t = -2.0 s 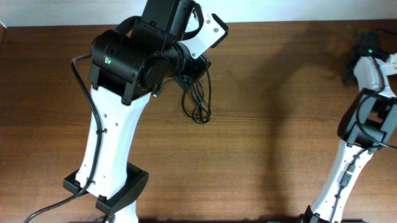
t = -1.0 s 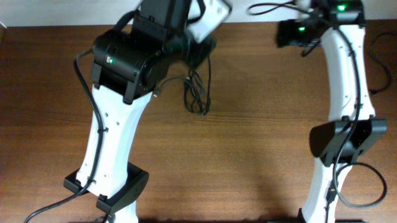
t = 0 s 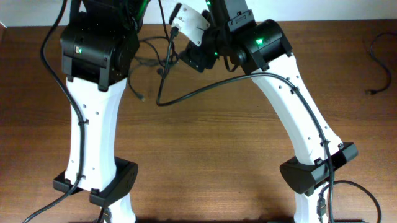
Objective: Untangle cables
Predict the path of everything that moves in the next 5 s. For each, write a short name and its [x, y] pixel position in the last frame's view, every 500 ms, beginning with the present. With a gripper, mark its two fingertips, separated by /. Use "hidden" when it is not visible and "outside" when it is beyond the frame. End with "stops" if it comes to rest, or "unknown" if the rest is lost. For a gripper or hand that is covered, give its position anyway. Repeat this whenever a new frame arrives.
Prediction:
long thin black cable: [155, 55] [168, 41] [175, 42] [172, 49] [163, 50] [169, 50] [181, 35] [199, 47] [133, 94] hidden [193, 64]
black cable with gold plug: [149, 61] [164, 49] [172, 54] [172, 61] [161, 64] [175, 62] [177, 50] [188, 54] [127, 94] hidden [178, 72]
robot's left gripper: outside outside outside outside outside outside outside outside outside outside [165, 2]/[165, 2]
robot's right gripper: [179, 54]/[192, 28] [167, 52]/[179, 26] [180, 4]/[205, 19] [173, 15]/[188, 42] [163, 20]/[179, 45] [173, 39]/[173, 39] [199, 22]/[199, 22] [378, 1]/[378, 1] outside [350, 10]/[350, 10] [353, 12]/[353, 12]

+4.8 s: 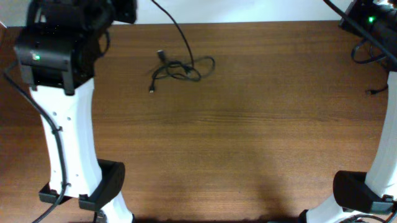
long thin black cable: [183, 59] [209, 71] [217, 79] [217, 73] [216, 68] [216, 68] [216, 68] [216, 68] [213, 67] [204, 61] [209, 55]
black cable with gold plug: [172, 70] [186, 76] [189, 77] [186, 77] [185, 76] [185, 76] [185, 76] [185, 76] [184, 75] [181, 69] [192, 58]
robot's left gripper: outside [217, 37]/[217, 37] [234, 51]/[252, 63] outside/[235, 7] outside outside/[127, 10] [72, 8]/[129, 19] [72, 11]/[130, 22] [73, 12]/[130, 24] [73, 13]/[130, 24] [110, 12]/[158, 27]
robot's right gripper: [353, 12]/[353, 12] [353, 12]/[353, 12] [338, 8]/[369, 19] [305, 17]/[334, 23] [229, 35]/[251, 17] [183, 71]/[193, 54] [177, 73]/[184, 57] [185, 62]/[185, 62] [183, 68]/[188, 57] [188, 73]/[188, 73] outside

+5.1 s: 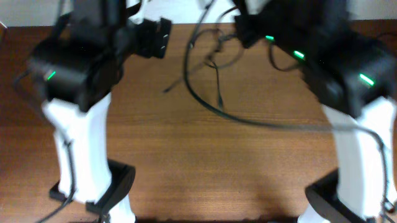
long thin black cable: [217, 55] [238, 68] [253, 80] [256, 87] [257, 90] [254, 99] [254, 107] [254, 102] [270, 79] [278, 80] [281, 92]
black cable with gold plug: [202, 53] [231, 56] [253, 60] [257, 63] [258, 65] [256, 70] [257, 74] [262, 66] [270, 56] [279, 61] [286, 73]
robot's left gripper: [121, 11]/[165, 26] [175, 28]/[206, 44] [233, 26]/[245, 48] [240, 38]/[255, 55] [252, 39]/[264, 61] [264, 40]/[273, 63] [265, 51]/[273, 71] [258, 65]/[267, 81] [261, 57]/[270, 75] [263, 51]/[270, 69] [279, 55]/[279, 75]

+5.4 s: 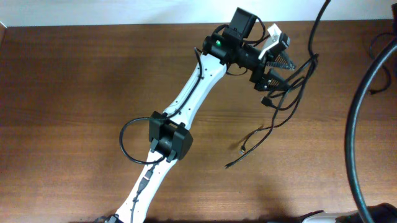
long thin black cable: [283, 102] [294, 101] [283, 84] [251, 36] [261, 26] [304, 46] [265, 82] [227, 113] [198, 123] [198, 121] [199, 119]
black cable with gold plug: [293, 84] [289, 84] [281, 74] [187, 57] [138, 48] [133, 46] [128, 48] [119, 47] [97, 39] [87, 43] [87, 42]
robot's left gripper: [296, 67]/[292, 88] [297, 68]/[289, 87] [294, 82]/[294, 82] [194, 29]/[194, 29] [85, 8]/[85, 8] [108, 11]/[108, 11] [104, 5]/[104, 5] outside outside outside outside
robot's right gripper: outside outside outside outside outside outside [263, 33]/[263, 33] [212, 63]/[212, 63] [161, 93]/[161, 93] [150, 104]/[171, 85] [208, 20]/[243, 2]

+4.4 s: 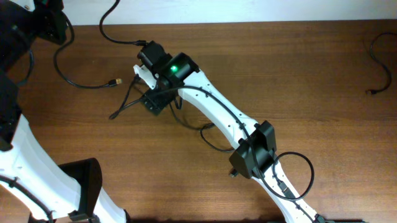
black cable with gold plug: [87, 43] [87, 42] [87, 40] [150, 39] [220, 50] [305, 97] [319, 100] [319, 100] [319, 100] [319, 100] [315, 100]
robot's left gripper: outside outside outside outside [246, 2]/[246, 2] [296, 36]/[316, 60] outside outside/[165, 6] [118, 4]/[163, 21] [119, 19]/[162, 36] [119, 26]/[162, 42]
robot's right gripper: [147, 109]/[166, 90] [190, 34]/[221, 16] [250, 3]/outside outside outside outside outside [310, 36]/[329, 61] [312, 61]/[318, 87] [317, 71]/[317, 97] [317, 77]/[316, 84]

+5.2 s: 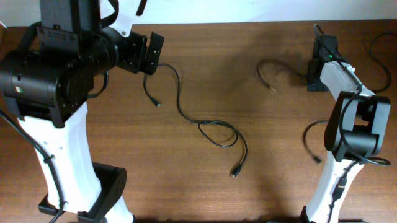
black cable with gold plug: [311, 100] [309, 99] [320, 86] [324, 81] [325, 81] [325, 81] [325, 81] [316, 78] [312, 87] [309, 106] [301, 116]
robot's left gripper: [119, 26]/[162, 42] [119, 26]/[162, 42] [122, 29]/[163, 45] [123, 31]/[164, 47] stops
robot's right gripper: [315, 82]/[315, 82] [329, 51]/[329, 51] [388, 35]/[388, 35] [307, 40]/[338, 46] [283, 65]/[306, 74] [263, 77]/[284, 68] [263, 78]/[274, 70] [284, 44]/[284, 44] [351, 36]/[351, 36] [340, 89]/[340, 89] [322, 82]/[331, 104]

